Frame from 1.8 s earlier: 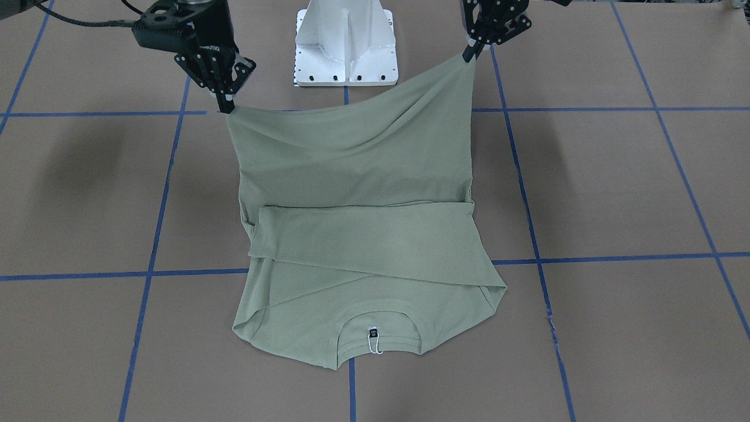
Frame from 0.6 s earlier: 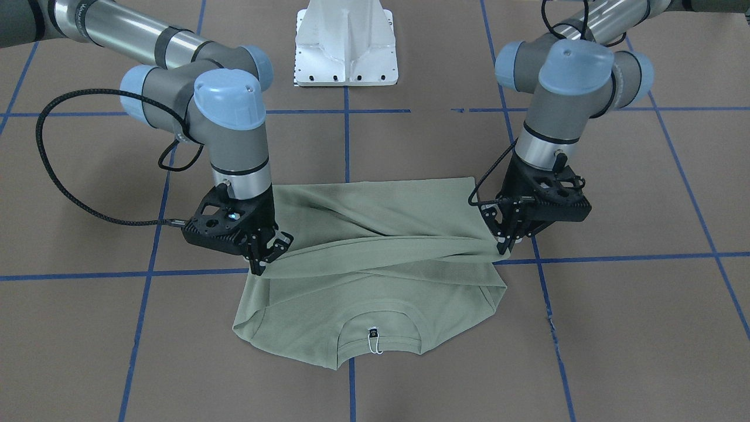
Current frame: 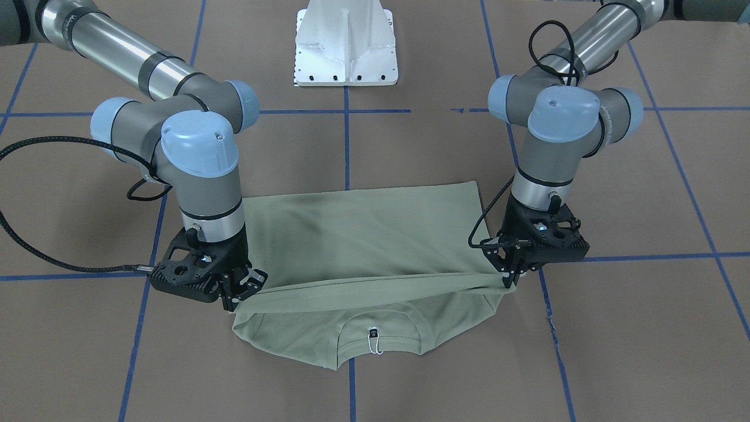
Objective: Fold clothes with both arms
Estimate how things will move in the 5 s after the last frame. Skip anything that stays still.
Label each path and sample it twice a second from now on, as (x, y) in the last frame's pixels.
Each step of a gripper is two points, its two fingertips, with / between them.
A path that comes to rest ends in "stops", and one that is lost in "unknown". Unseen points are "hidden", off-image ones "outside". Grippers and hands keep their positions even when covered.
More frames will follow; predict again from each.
green T-shirt: (368, 270) (368, 272) (368, 272) (368, 272) (368, 272) (368, 272) (368, 272) (368, 272) (380, 281) (404, 299) (420, 312)
robot's left gripper: (509, 284)/(508, 284) (513, 309)/(511, 309) (519, 303)/(496, 300) (528, 233)/(486, 220) (500, 193)/(474, 186) (480, 188)/(460, 184) (471, 191)/(457, 188) (464, 189)/(463, 189) (495, 212)/(494, 211) (546, 284)/(545, 284) (566, 363)/(564, 363)
robot's right gripper: (233, 307)/(232, 306) (228, 323)/(227, 322) (247, 322)/(224, 317) (257, 286)/(210, 281) (259, 280)/(211, 276) (258, 280)/(210, 276) (258, 280)/(210, 276) (258, 280)/(210, 276) (258, 280)/(210, 276) (260, 278)/(212, 274) (272, 269)/(224, 266)

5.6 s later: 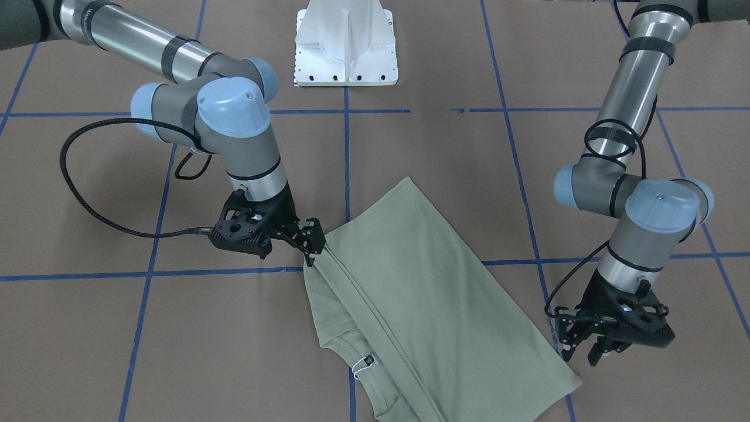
green T-shirt: (429, 321) (429, 321) (429, 321) (429, 321) (428, 321) (428, 320) (404, 293) (371, 256) (355, 238) stops
robot's left gripper: (588, 362)/(568, 359) (598, 331)/(551, 319) (594, 327)/(547, 315) (594, 327)/(547, 314) (594, 327)/(547, 314) (593, 327)/(547, 314) (593, 327)/(547, 314) (592, 327)/(545, 314) (587, 324)/(541, 310) stops
robot's right gripper: (310, 264)/(266, 257) (322, 284)/(293, 275) (324, 278)/(297, 269) (321, 274)/(297, 267) (312, 273)/(306, 271) (309, 262)/(309, 262) (296, 182)/(296, 182) (294, 129)/(293, 129) (303, 118)/(286, 116) (324, 112)/(286, 114) (313, 120)/(286, 123)

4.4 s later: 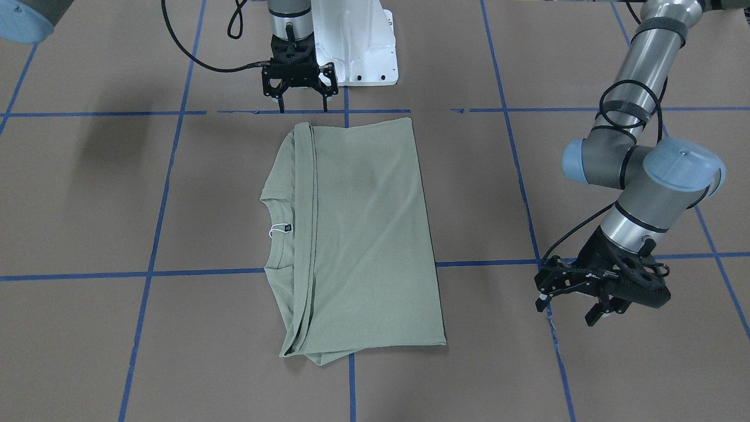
robot's left gripper: (585, 322)/(539, 309) (586, 322)/(539, 308) (585, 322)/(539, 308) (585, 322)/(539, 308) (585, 322)/(539, 308) (584, 322)/(538, 308) (582, 321)/(537, 308) (584, 315)/(539, 302) (583, 311)/(539, 298) stops
robot's right gripper: (324, 111)/(286, 113) (315, 119)/(286, 122) (309, 123)/(287, 127) (320, 127)/(300, 131) (315, 130)/(299, 133) (304, 134)/(304, 134) (276, 130)/(276, 130) (272, 124)/(265, 123) (293, 131)/(256, 130) (309, 171)/(267, 171) (307, 197)/(265, 196)

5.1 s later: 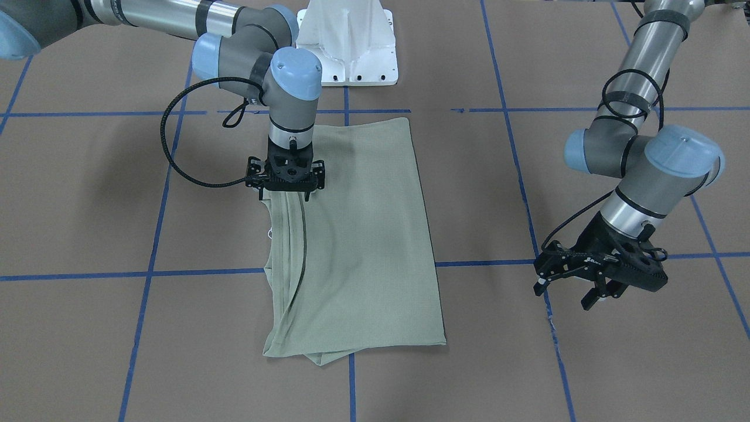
robot's left gripper: (581, 307)/(537, 293) (581, 306)/(537, 293) (581, 306)/(537, 293) (580, 305)/(536, 291) (571, 290)/(529, 276) (538, 244)/(498, 230) (501, 169)/(464, 152) (466, 144)/(433, 133) (446, 136)/(418, 130) (427, 128)/(406, 127) (420, 126)/(400, 126)
robot's right gripper: (305, 199)/(263, 198) (300, 202)/(260, 200) (285, 207)/(244, 207) (251, 220)/(207, 221) (261, 192)/(214, 195) (263, 166)/(218, 173) (257, 154)/(217, 157) (259, 146)/(222, 147) (253, 142)/(219, 145) stops

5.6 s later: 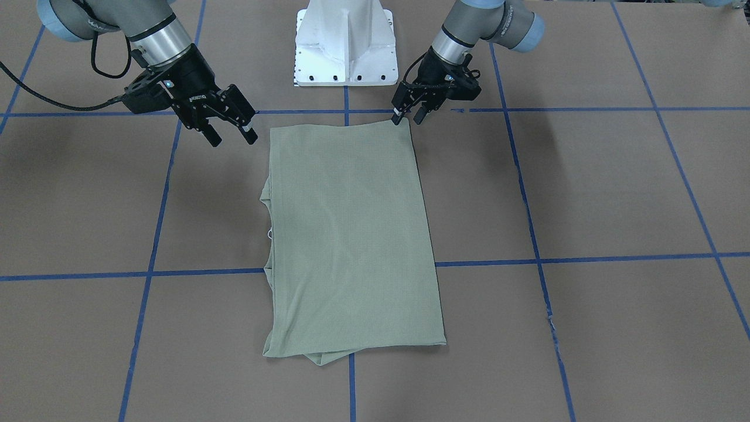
robot's left gripper: (415, 124)/(395, 124) (412, 121)/(392, 121) (411, 123)/(391, 124) (410, 124)/(390, 124) (406, 123)/(386, 123) (404, 123)/(386, 123) (399, 124)/(389, 124) (394, 124)/(393, 124) stops
robot's right gripper: (254, 143)/(220, 146) (253, 143)/(220, 146) (253, 144)/(220, 146) (253, 144)/(220, 146) (253, 144)/(220, 146) (253, 144)/(220, 146) (258, 144)/(225, 146) (281, 144)/(250, 139) (308, 142)/(279, 131) stops

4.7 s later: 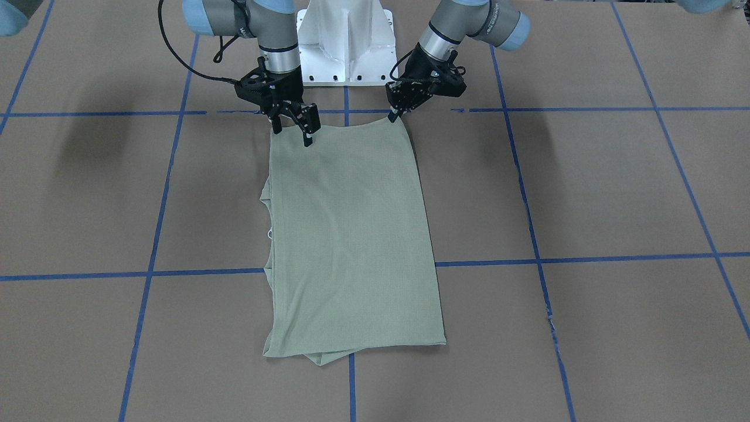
green T-shirt: (352, 238) (352, 238) (352, 238) (352, 234) (352, 228) (351, 222) (351, 216) (351, 214) (352, 221) (353, 227) (354, 232)
robot's left gripper: (392, 122)/(391, 122) (392, 122)/(391, 122) (392, 122)/(391, 122) (392, 121)/(391, 121) (391, 87)/(390, 86) (396, 41)/(395, 41) (407, 109)/(406, 109) (432, 180)/(431, 180) (428, 215)/(427, 215) (431, 231)/(429, 231) (431, 244)/(430, 244)
robot's right gripper: (308, 146)/(280, 134) (308, 145)/(280, 133) (307, 145)/(286, 135) (302, 142)/(300, 141) (296, 113)/(295, 112) (285, 77)/(283, 76) (292, 129)/(290, 128) (304, 183)/(303, 182) (311, 221)/(310, 220) (316, 234)/(314, 233) (310, 241)/(308, 240)

